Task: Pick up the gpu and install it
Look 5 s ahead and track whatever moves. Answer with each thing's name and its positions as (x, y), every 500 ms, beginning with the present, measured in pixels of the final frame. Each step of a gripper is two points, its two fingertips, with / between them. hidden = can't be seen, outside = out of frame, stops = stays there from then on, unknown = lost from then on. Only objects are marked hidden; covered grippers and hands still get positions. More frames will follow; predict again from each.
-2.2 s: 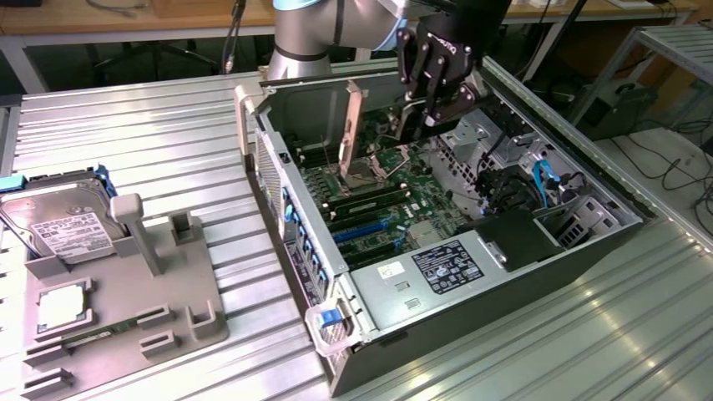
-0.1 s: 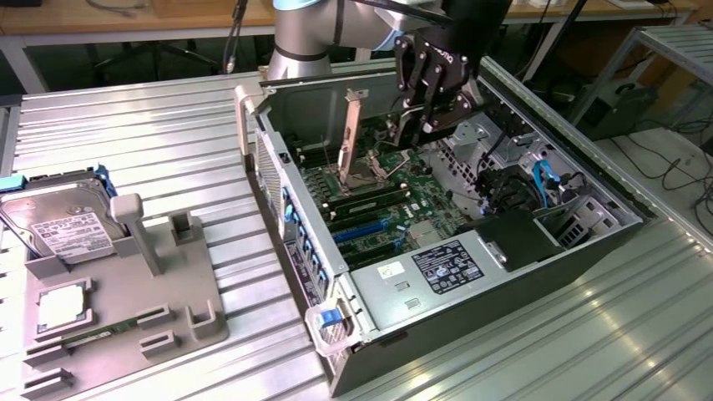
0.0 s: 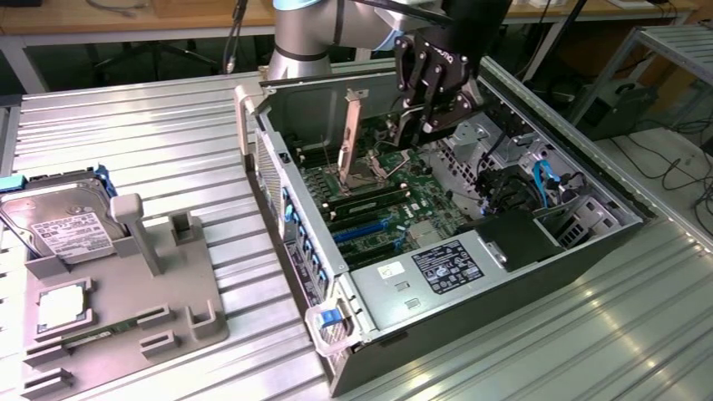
green graphics card with metal bracket: (398, 129) (397, 131) (397, 132) (397, 134) (396, 135) (396, 136) (395, 137) (395, 139) stops

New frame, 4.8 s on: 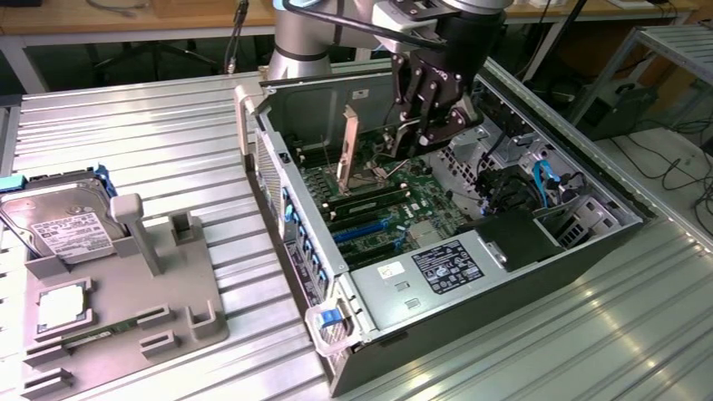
green graphics card with metal bracket: (394, 143) (394, 144) (393, 146) (392, 147) (392, 149) (392, 150) (391, 151) (391, 153) stops

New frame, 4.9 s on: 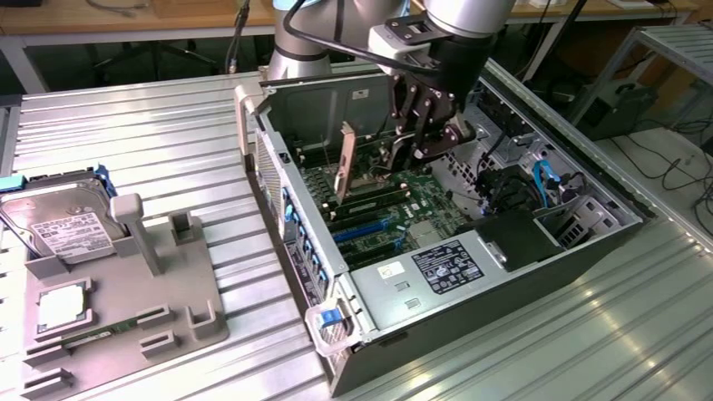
green graphics card with metal bracket: (390, 157) (389, 159) (388, 161) (388, 163) (387, 164) (386, 165) (385, 167) (383, 169) (383, 171) (383, 174) (383, 179)
gripper: (402, 156)/(410, 165) (401, 158)/(409, 167) (400, 159)/(408, 169) (399, 161)/(407, 170) (399, 162)/(406, 171) (397, 164)/(405, 173) (396, 165)/(404, 175) (395, 167)/(403, 177) (393, 170)/(401, 179) (395, 171)/(402, 181) (396, 178)/(403, 187)

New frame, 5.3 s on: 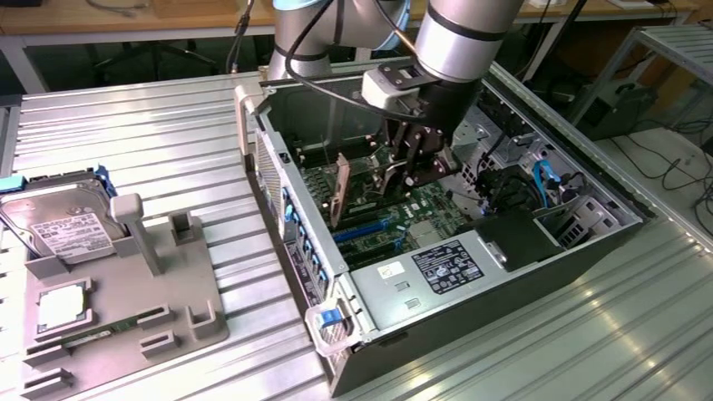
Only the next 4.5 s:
green graphics card with metal bracket: (383, 183) (382, 187) (381, 191) (380, 194) (380, 198) (379, 201) (377, 203) (375, 204) stops
gripper: (395, 181)/(402, 190) (393, 185)/(400, 195) (392, 190)/(399, 199) (390, 194)/(397, 203) (389, 197)/(396, 206) (388, 200)/(395, 209) (388, 202)/(394, 211) (384, 203)/(390, 213) stops

